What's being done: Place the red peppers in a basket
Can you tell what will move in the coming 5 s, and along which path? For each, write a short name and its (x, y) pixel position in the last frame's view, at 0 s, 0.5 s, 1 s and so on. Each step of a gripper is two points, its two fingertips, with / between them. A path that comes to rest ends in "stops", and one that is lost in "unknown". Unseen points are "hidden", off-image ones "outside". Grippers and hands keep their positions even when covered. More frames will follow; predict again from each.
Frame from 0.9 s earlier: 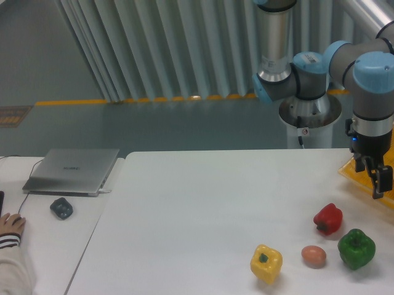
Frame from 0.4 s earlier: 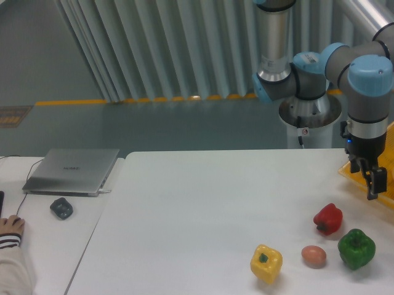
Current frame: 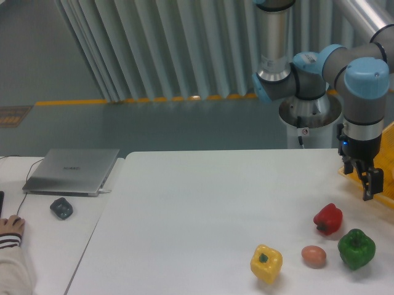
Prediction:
red bell pepper: (328, 219) (328, 219) (328, 219) (328, 219) (328, 219) (328, 219) (326, 218) (324, 218) (324, 216) (333, 204) (356, 189)
gripper: (367, 197)/(348, 174) (352, 204)/(328, 183) (352, 201)/(326, 181) (345, 211)/(319, 191) (342, 216)/(316, 196) (342, 219)/(316, 199) (341, 222)/(316, 202) (338, 224)/(313, 203) (335, 223)/(319, 210) (342, 212)/(326, 200) (365, 197)/(352, 182)

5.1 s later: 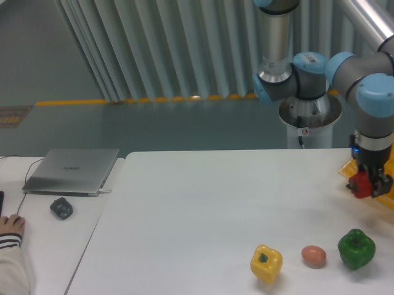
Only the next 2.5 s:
red bell pepper: (361, 185) (385, 173) (377, 175) (377, 178) stops
gripper: (372, 194)/(360, 178) outside/(391, 163) outside/(393, 155) outside/(384, 159) (385, 189)/(369, 164) (365, 199)/(346, 176)

